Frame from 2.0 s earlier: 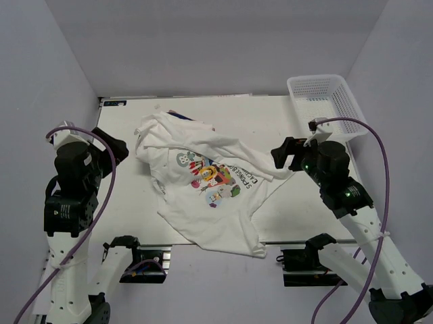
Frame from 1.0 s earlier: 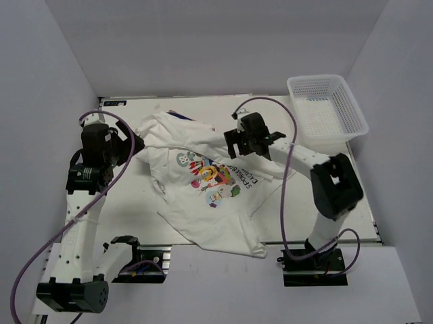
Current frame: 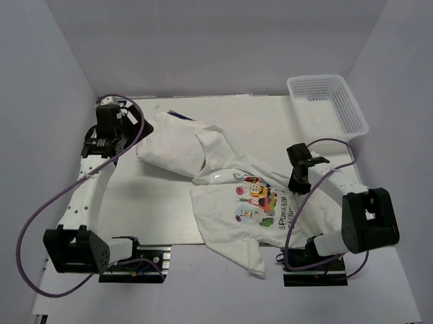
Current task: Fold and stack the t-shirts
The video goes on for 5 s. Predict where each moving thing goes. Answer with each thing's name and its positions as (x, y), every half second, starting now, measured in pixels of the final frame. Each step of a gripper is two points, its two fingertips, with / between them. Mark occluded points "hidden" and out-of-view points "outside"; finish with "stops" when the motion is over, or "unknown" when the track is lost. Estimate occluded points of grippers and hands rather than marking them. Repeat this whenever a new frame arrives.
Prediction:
white cartoon-print t-shirt: (258, 201) (260, 204) (260, 204) (260, 204) (260, 204) (260, 204) (256, 203) (229, 192) stops
stack of folded t-shirts: (173, 145) (173, 145) (171, 141) (150, 122) (122, 113) stops
robot's left gripper: (134, 140)/(152, 127) (159, 134)/(177, 124) (155, 140)/(174, 134) (127, 122)/(144, 113) (106, 115)/(122, 105) (125, 91)/(145, 82) (146, 148)/(165, 139) (146, 159)/(165, 149) (157, 152)/(173, 143) (161, 141)/(173, 135) (162, 136)/(162, 136)
robot's right gripper: (296, 192)/(298, 192) (287, 172)/(308, 179) (277, 172)/(296, 179) (268, 160)/(287, 167) (262, 150)/(282, 153) (269, 160)/(290, 162) (254, 181)/(274, 179) (219, 161)/(237, 158) (259, 154)/(280, 157) (281, 168)/(302, 174) (290, 182)/(311, 189)

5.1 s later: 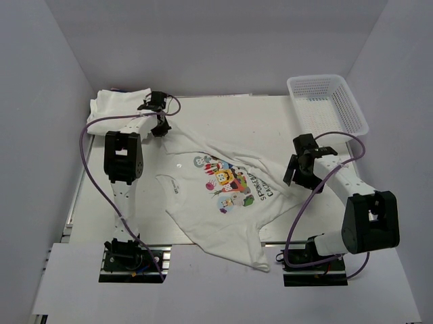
white cartoon-print t-shirt: (229, 192) (227, 190) (224, 174) (209, 142) (201, 144) (216, 162) (229, 178) (229, 178) (229, 176) (230, 172) (226, 175)
robot's left gripper: (162, 135)/(162, 135) (161, 117)/(161, 117) (139, 87)/(139, 87) (69, 67)/(69, 67) (34, 17)/(34, 17) (160, 109)/(174, 102) (161, 76)/(179, 69) (172, 133)/(190, 128) (179, 167)/(197, 162) (164, 175)/(184, 170) (157, 174)/(177, 171)
robot's right gripper: (291, 185)/(312, 192) (293, 183)/(293, 183) (310, 143)/(310, 143) (358, 131)/(358, 131) (357, 131)/(357, 131) (290, 166)/(307, 172) (264, 163)/(284, 162) (257, 200)/(272, 195) (264, 187)/(264, 187) (262, 179)/(269, 176) (252, 183)/(262, 177)

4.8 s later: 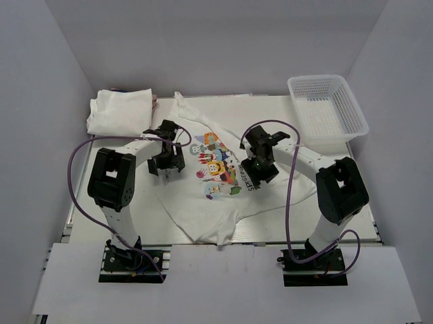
white cartoon-print t-shirt: (227, 176) (225, 175) (229, 170) (233, 166) (233, 166) (233, 166) (233, 166) (230, 156) (229, 153) stops
robot's left gripper: (158, 174)/(178, 171) (155, 174)/(176, 171) (152, 173)/(172, 171) (153, 157)/(173, 155) (150, 164)/(170, 162) (155, 150)/(175, 147) (166, 143)/(184, 141) (171, 115)/(189, 113) (179, 104)/(196, 100) (166, 159)/(184, 150) (168, 224)/(187, 213)
robot's right gripper: (255, 188)/(266, 182) (257, 179)/(261, 177) (260, 155)/(260, 155) (286, 81)/(307, 79) (270, 133)/(291, 131) (270, 166)/(290, 166) (269, 160)/(288, 160) (261, 167)/(280, 166) (253, 156)/(272, 149) (261, 160)/(282, 159) (271, 181)/(292, 184)

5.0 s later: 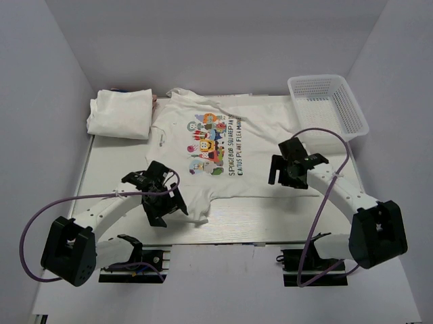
white cartoon-print t-shirt: (229, 153) (229, 153) (229, 153) (229, 153) (228, 154) (228, 153) (228, 152) (228, 148) (228, 144) stops
robot's left gripper: (167, 226)/(187, 214) (169, 225)/(186, 213) (168, 219)/(182, 206) (176, 214)/(176, 214) (171, 219)/(171, 219) (167, 230)/(167, 230) (179, 200)/(179, 200) (180, 161)/(180, 161) (168, 146)/(168, 146) (160, 142)/(175, 129) (163, 176)/(179, 163)
robot's right gripper: (273, 183)/(294, 186) (294, 193)/(316, 202) (300, 190)/(320, 201) (296, 189)/(312, 203) (303, 195)/(305, 197) (305, 205)/(305, 205) (304, 200)/(304, 200) (312, 165)/(312, 165) (310, 148)/(310, 148) (296, 135)/(309, 140) (273, 150)/(290, 153)

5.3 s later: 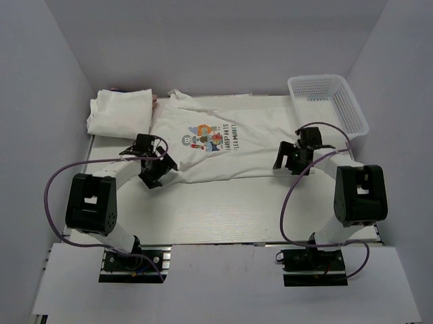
white cartoon-print t-shirt: (227, 143) (223, 158) (223, 159) (223, 159) (223, 159) (223, 159) (223, 158) (223, 157) (223, 157) (223, 157) (223, 162)
robot's left gripper: (161, 185)/(176, 171) (150, 200)/(166, 184) (174, 183)/(190, 170) (184, 177)/(184, 177) (177, 183)/(191, 182) (184, 167)/(184, 167) (191, 143)/(193, 144) (176, 138)/(195, 142) (185, 161)/(204, 158) (178, 119)/(197, 116) (163, 136)/(184, 131)
robot's right gripper: (275, 168)/(292, 173) (278, 195)/(297, 200) (278, 185)/(298, 189) (283, 185)/(304, 190) (283, 185)/(304, 190) (285, 184)/(306, 190) (285, 183)/(305, 188) (282, 185)/(302, 190) (280, 185)/(300, 189) (282, 179)/(303, 184) (280, 176)/(300, 180)

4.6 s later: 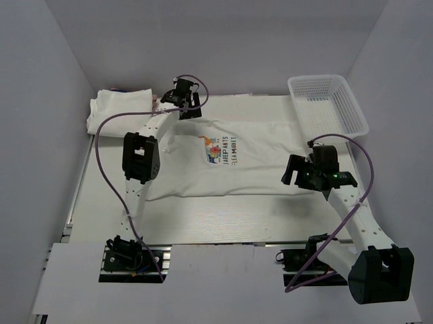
white cartoon-print t-shirt: (223, 157) (223, 163) (222, 168) (222, 175) (222, 179) (222, 179) (222, 179) (222, 179) (222, 179) (222, 180) (225, 188)
robot's left gripper: (177, 119)/(196, 117) (161, 144)/(182, 138) (155, 196)/(174, 186) (155, 198)/(175, 186) (166, 125)/(185, 118) (170, 112)/(187, 106) (179, 109)/(179, 109) (171, 110)/(171, 110) (166, 124)/(166, 124) (163, 134)/(163, 134) (158, 159)/(158, 159)
robot's right gripper: (283, 179)/(303, 183) (279, 175)/(299, 180) (277, 183)/(296, 188) (277, 195)/(297, 201) (282, 150)/(303, 157) (283, 151)/(304, 157) (280, 142)/(300, 150) (275, 128)/(292, 136) (273, 137)/(288, 145) (279, 146)/(279, 146) (284, 144)/(284, 144)

